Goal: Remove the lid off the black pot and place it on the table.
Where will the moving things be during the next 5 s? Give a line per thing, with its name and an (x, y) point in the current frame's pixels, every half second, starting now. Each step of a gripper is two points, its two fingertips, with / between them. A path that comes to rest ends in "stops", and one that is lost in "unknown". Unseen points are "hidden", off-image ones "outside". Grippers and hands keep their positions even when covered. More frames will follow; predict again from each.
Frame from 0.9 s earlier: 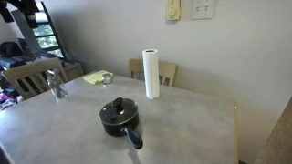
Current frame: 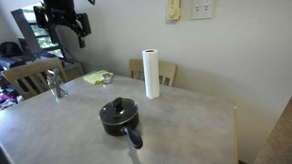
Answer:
gripper: (84, 48)/(59, 44) (95, 54)/(70, 50) (112, 64)/(90, 63) (126, 85)/(107, 87) (132, 94)/(114, 96) (124, 107)/(105, 105) (116, 103)/(97, 100) (119, 103)/(98, 103) (125, 106)/(105, 107) (126, 108)/(109, 109) (123, 106)/(114, 106)

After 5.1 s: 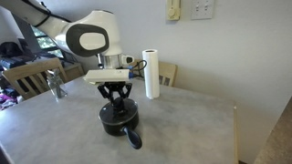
glass pot lid with black knob: (118, 110) (116, 101) (98, 91) (79, 93) (80, 100) (79, 109) (78, 111) (77, 113) (77, 115) stops
gripper: (123, 105)/(114, 106) (121, 94)/(113, 95) (103, 86)/(95, 86) (83, 88)/(77, 87) (82, 95)/(77, 94) (81, 106)/(77, 104) (81, 107)/(77, 105) (80, 109)/(76, 107) (80, 111)/(75, 109) (82, 111)/(73, 108) (80, 101)/(66, 98)

